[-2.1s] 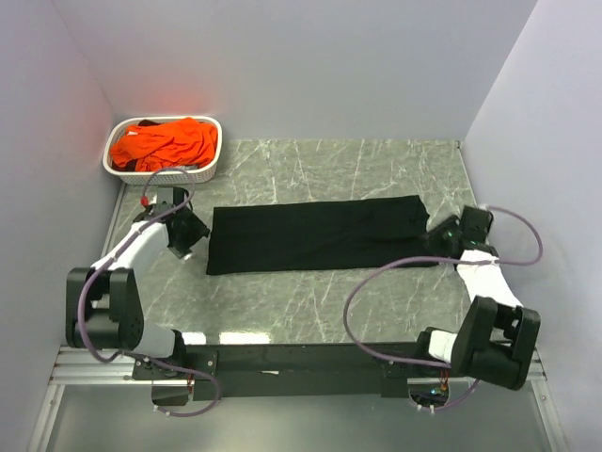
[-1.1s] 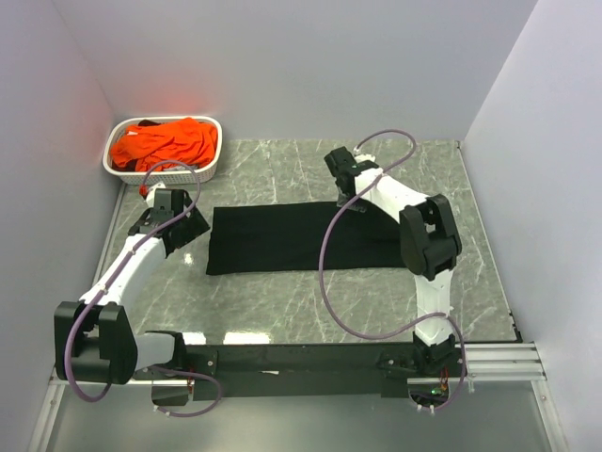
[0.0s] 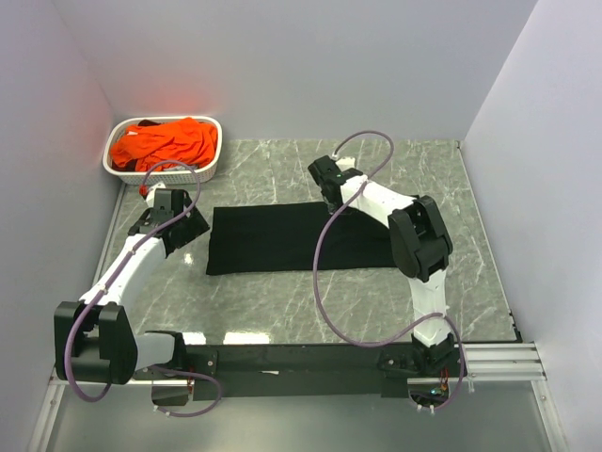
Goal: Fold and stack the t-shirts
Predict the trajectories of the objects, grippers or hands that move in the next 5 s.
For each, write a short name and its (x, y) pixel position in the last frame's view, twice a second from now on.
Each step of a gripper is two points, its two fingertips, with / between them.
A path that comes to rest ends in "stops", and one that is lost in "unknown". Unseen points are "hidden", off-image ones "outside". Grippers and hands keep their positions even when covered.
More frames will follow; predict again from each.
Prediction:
robot's left gripper: (176, 244)/(202, 228) (176, 244)/(202, 228) (177, 244)/(202, 228) (179, 246)/(204, 230) (179, 246)/(205, 231) (180, 246)/(205, 231) (180, 246)/(205, 231) (180, 246)/(205, 231) (180, 246)/(205, 231) (180, 246)/(205, 231) (188, 243)/(214, 230)
robot's right gripper: (348, 212)/(348, 212) (346, 209)/(354, 209) (389, 195)/(396, 197) (393, 206)/(400, 209) (393, 206)/(396, 207) (393, 206)/(393, 206) (389, 198)/(389, 198) (388, 190)/(388, 190) (393, 191)/(399, 193) (392, 214)/(395, 216) (409, 212)/(412, 216)

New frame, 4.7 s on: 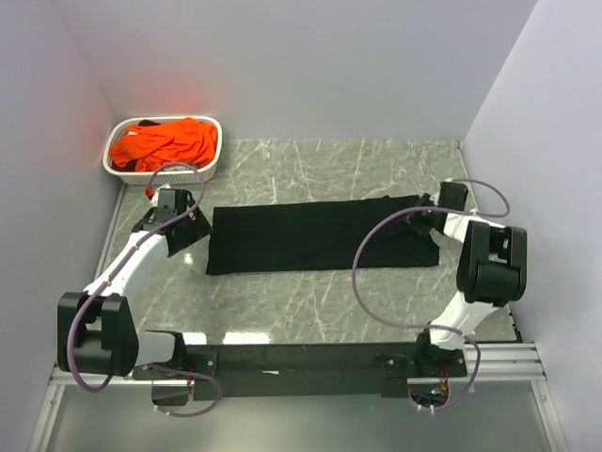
black t-shirt: (321, 235) (321, 235) (321, 235) (318, 233) (312, 247) (315, 254) (319, 252) stops
robot's left gripper: (181, 246)/(206, 231) (203, 226)/(231, 215) (238, 209)/(260, 207) (234, 233)/(256, 229) (251, 285)/(273, 280) (284, 324)/(308, 322) (291, 302)/(320, 301) (257, 303)/(285, 301) (245, 320)/(273, 317) (248, 325)/(276, 322) (252, 331)/(280, 329)
robot's right gripper: (398, 220)/(400, 223) (408, 204)/(413, 209) (381, 237)/(387, 242) (375, 227)/(381, 232) (352, 204)/(359, 207) (333, 188)/(340, 191) (346, 183)/(355, 186) (347, 260)/(359, 261) (331, 324)/(338, 323) (345, 336)/(353, 336) (350, 347)/(363, 348)

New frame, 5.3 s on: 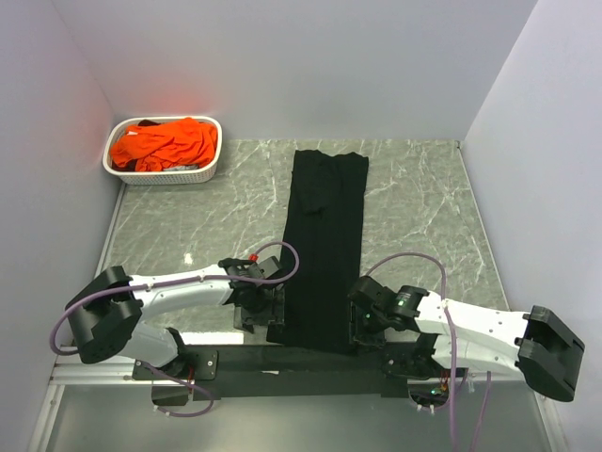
black t-shirt: (320, 251) (320, 251) (320, 252) (320, 255) (319, 262) (321, 233) (320, 223) (319, 219) stops
robot's left gripper: (254, 331)/(281, 329) (257, 333)/(280, 332) (262, 336)/(273, 336) (273, 340)/(273, 340) (272, 349)/(272, 349) (279, 268)/(279, 268) (279, 233)/(279, 233) (279, 223)/(279, 223) (280, 217)/(280, 217) (264, 214)/(282, 209) (286, 258)/(289, 257)
robot's right gripper: (345, 349)/(355, 351) (351, 351)/(351, 351) (351, 351)/(351, 351) (351, 351)/(351, 351) (356, 341)/(356, 341) (360, 266)/(360, 266) (360, 237)/(360, 237) (358, 228)/(358, 228) (355, 225)/(355, 225) (351, 216)/(359, 217) (325, 232)/(326, 232)

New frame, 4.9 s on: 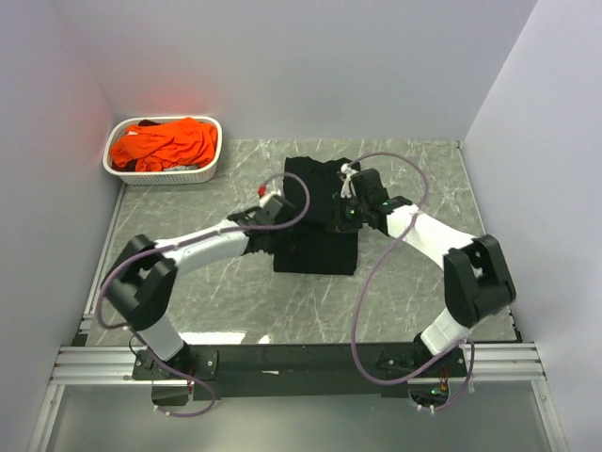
robot's left gripper: (285, 248)/(290, 247) (285, 268)/(287, 268) (283, 275)/(285, 274) (289, 259)/(291, 258) (284, 275)/(284, 275) (279, 264)/(279, 264) (275, 272)/(275, 272) (275, 272)/(275, 272) (251, 276)/(265, 271) (237, 279)/(262, 273) (236, 284)/(262, 280)
robot's right gripper: (328, 229)/(328, 229) (326, 213)/(326, 212) (332, 201)/(335, 202) (333, 254)/(336, 256) (344, 267)/(345, 268) (310, 259)/(311, 260) (303, 279)/(303, 279) (336, 272)/(336, 272) (349, 252)/(354, 254) (358, 279)/(371, 282) (352, 279)/(363, 282)

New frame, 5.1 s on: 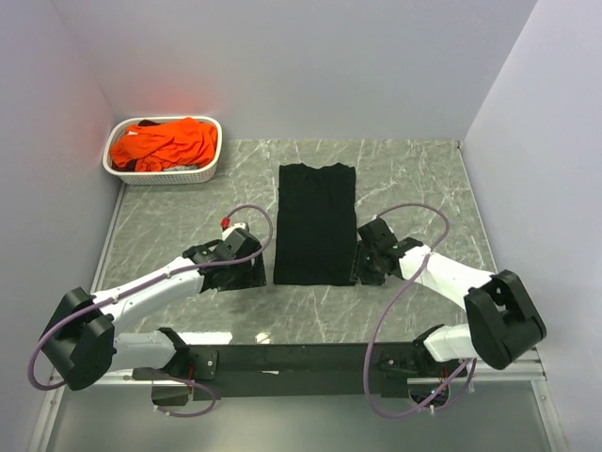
black t-shirt: (316, 225) (316, 225) (316, 225) (316, 225) (316, 230) (313, 259) (313, 272) (315, 256) (317, 250) (316, 247) (316, 245)
robot's left gripper: (237, 285)/(263, 281) (238, 288)/(264, 285) (246, 286)/(271, 283) (267, 278)/(281, 276) (275, 278)/(283, 277) (278, 307)/(278, 307) (276, 319)/(276, 319) (274, 269)/(274, 269) (271, 249)/(271, 249) (267, 230)/(267, 230) (267, 229)/(270, 228)
robot's right gripper: (351, 279)/(361, 282) (348, 279)/(355, 281) (350, 279)/(351, 280) (350, 280)/(351, 280) (350, 280)/(351, 280) (351, 309)/(351, 309) (364, 316)/(364, 316) (365, 257)/(365, 257) (358, 231)/(358, 231) (346, 213)/(346, 213) (344, 214)/(345, 214)

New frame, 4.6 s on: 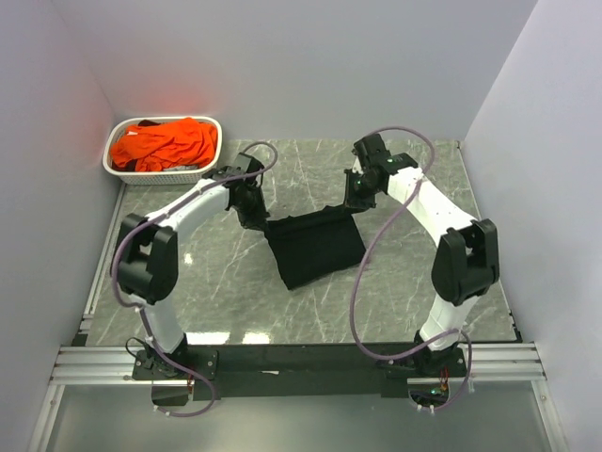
robot's left gripper: (267, 229)/(267, 229) (261, 229)/(271, 225) (264, 220)/(278, 217) (283, 231)/(292, 230) (274, 223)/(290, 220) (289, 219)/(301, 216) (279, 274)/(288, 271) (280, 257)/(291, 254) (270, 267)/(282, 263) (283, 265)/(293, 262) (270, 256)/(279, 251)
robot's right gripper: (345, 213)/(345, 213) (345, 213)/(348, 214) (334, 210)/(339, 210) (322, 217)/(325, 217) (334, 206)/(337, 207) (320, 218)/(323, 219) (335, 259)/(337, 261) (312, 246)/(314, 248) (299, 262)/(301, 265) (338, 253)/(340, 255) (343, 248)/(344, 250)

